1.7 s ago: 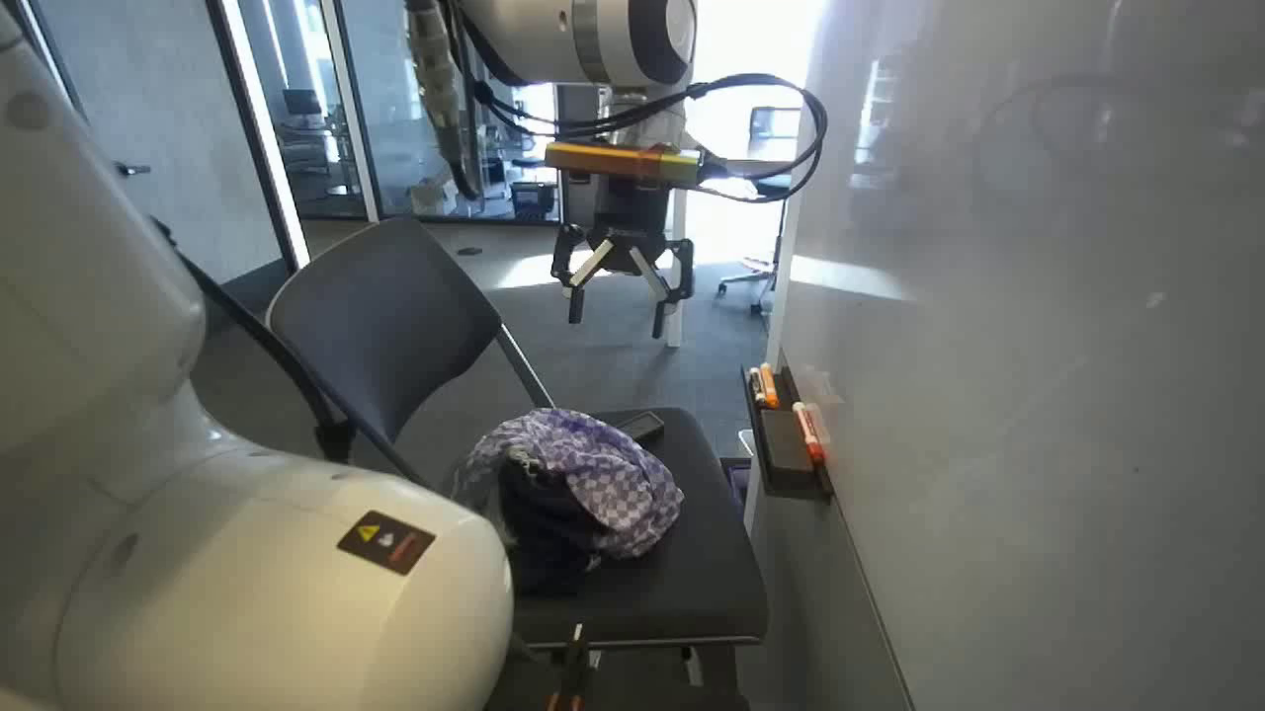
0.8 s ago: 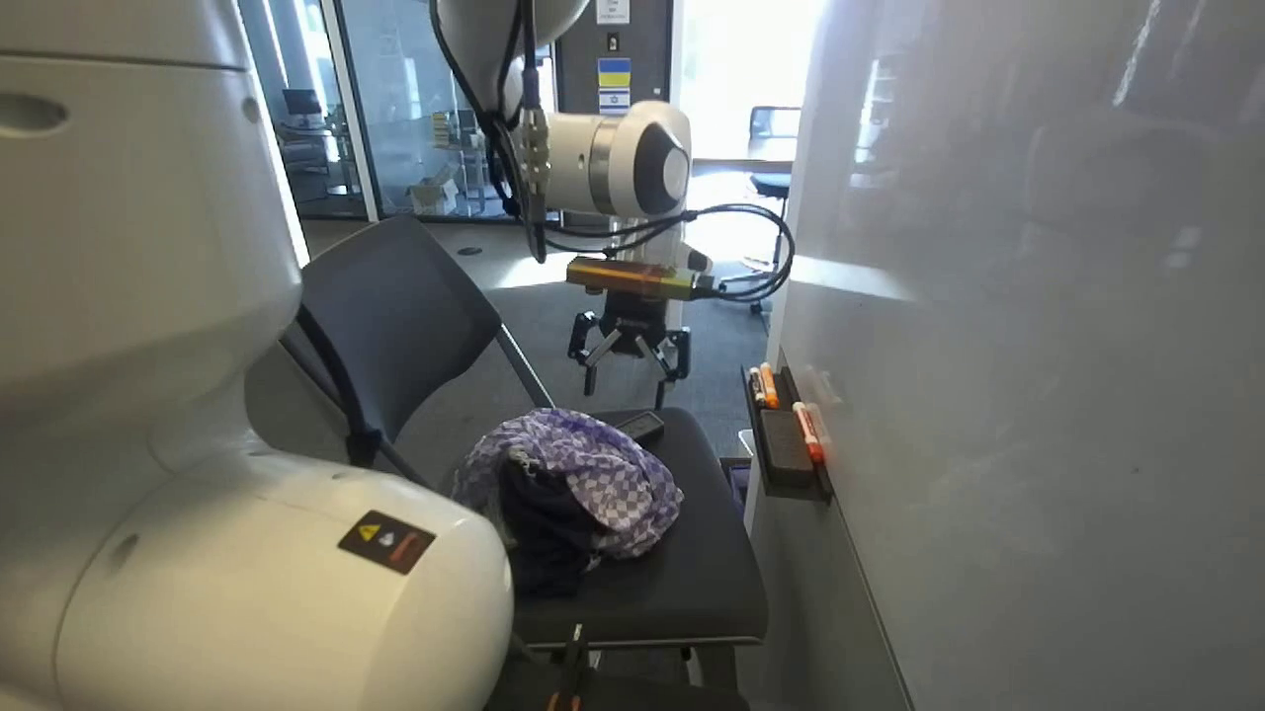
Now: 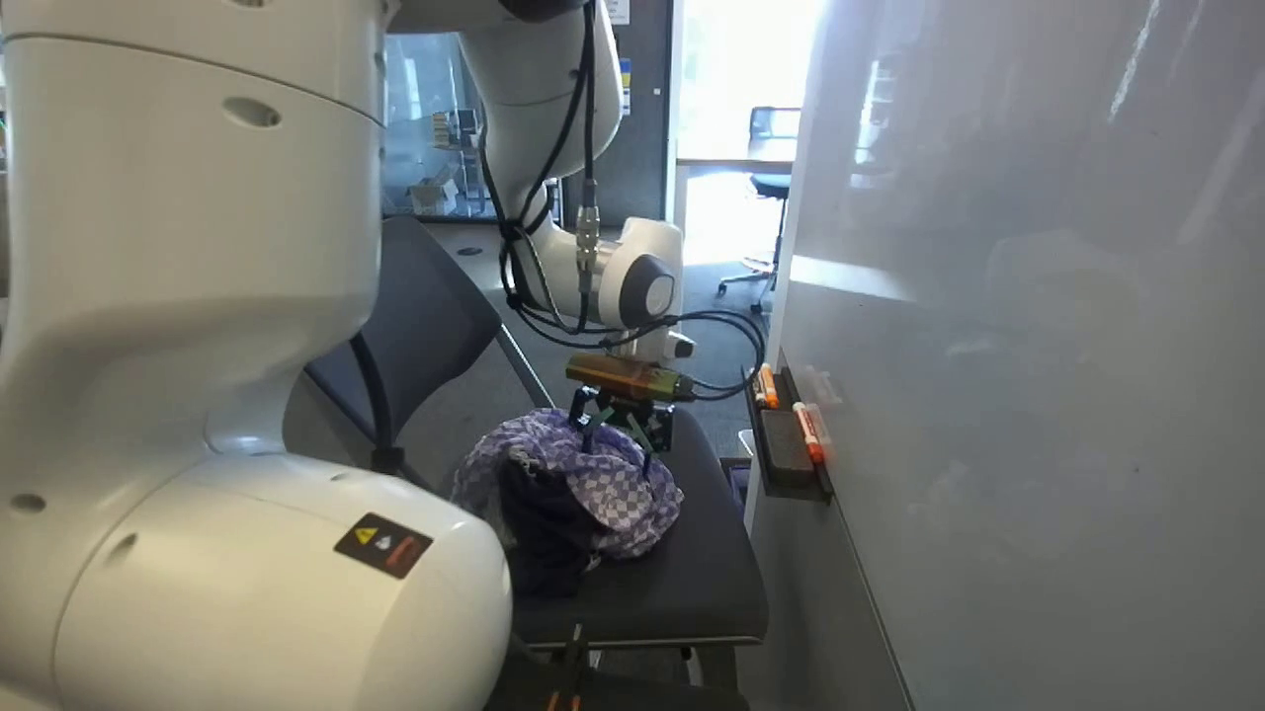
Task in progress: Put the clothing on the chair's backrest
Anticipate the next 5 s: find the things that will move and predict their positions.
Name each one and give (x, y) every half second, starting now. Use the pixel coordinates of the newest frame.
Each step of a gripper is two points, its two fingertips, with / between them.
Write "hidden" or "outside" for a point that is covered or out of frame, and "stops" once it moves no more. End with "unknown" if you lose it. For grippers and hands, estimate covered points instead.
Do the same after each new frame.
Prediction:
gripper: (645, 473)/(589, 459) (637, 495)/(592, 484) (616, 495)/(602, 491) (613, 473)/(604, 471) (613, 409)/(603, 407) (611, 413)/(585, 410) (589, 450)/(528, 448) (584, 455)/(522, 463) (579, 456)/(514, 466) (594, 468)/(532, 483) (592, 468)/(534, 485)

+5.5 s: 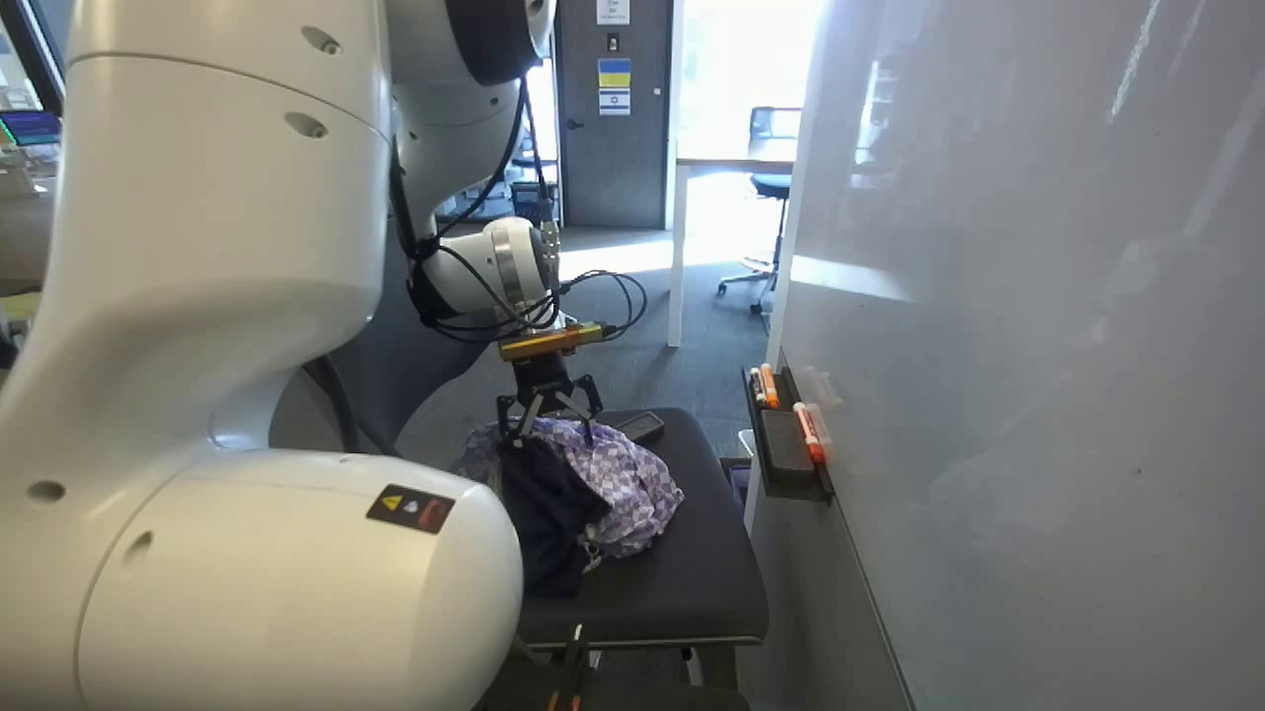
purple checkered clothing: (565, 500) (565, 500) (566, 501) (567, 502) (569, 500) (575, 478) (588, 444) (569, 406) (547, 370) (506, 340) (449, 313)
gripper: (589, 445)/(534, 463) (581, 445)/(528, 463) (611, 456)/(567, 479) (617, 474)/(594, 486) (609, 469)/(604, 472) (609, 409)/(603, 411) (599, 341)/(592, 343) (571, 283)/(563, 285) (548, 234)/(539, 236) (475, 186)/(467, 188) (400, 153)/(391, 154)

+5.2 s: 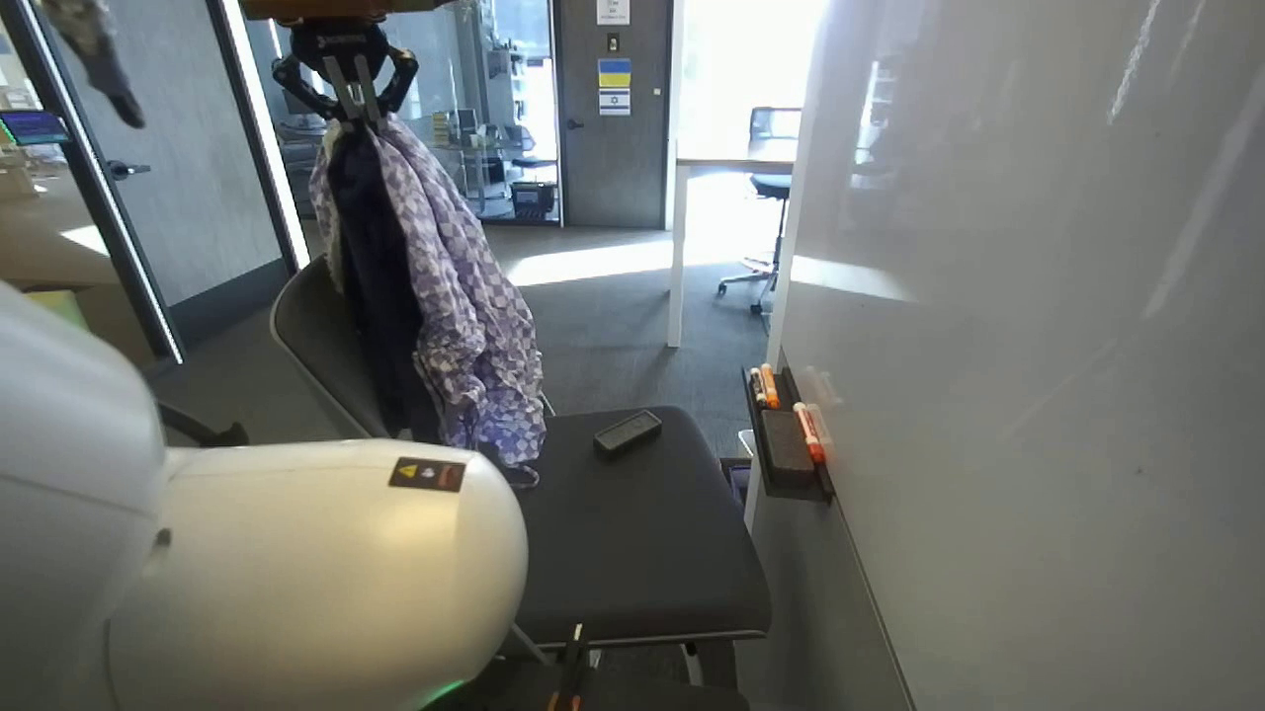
purple checkered clothing: (427, 302) (402, 308) (376, 304) (366, 312) (371, 315) stops
black whiteboard eraser: (627, 433) (625, 431) (623, 431) (628, 433) (637, 438) (646, 444) stops
gripper: (383, 149)/(373, 151) (326, 176)/(315, 178) (265, 203)/(253, 202) (212, 245)/(200, 245) (261, 240)/(252, 240) (286, 231)/(277, 231) (272, 216)/(264, 217) (231, 210)/(224, 212) (208, 242)/(192, 244) (197, 255)/(140, 258) (221, 240)/(138, 253)

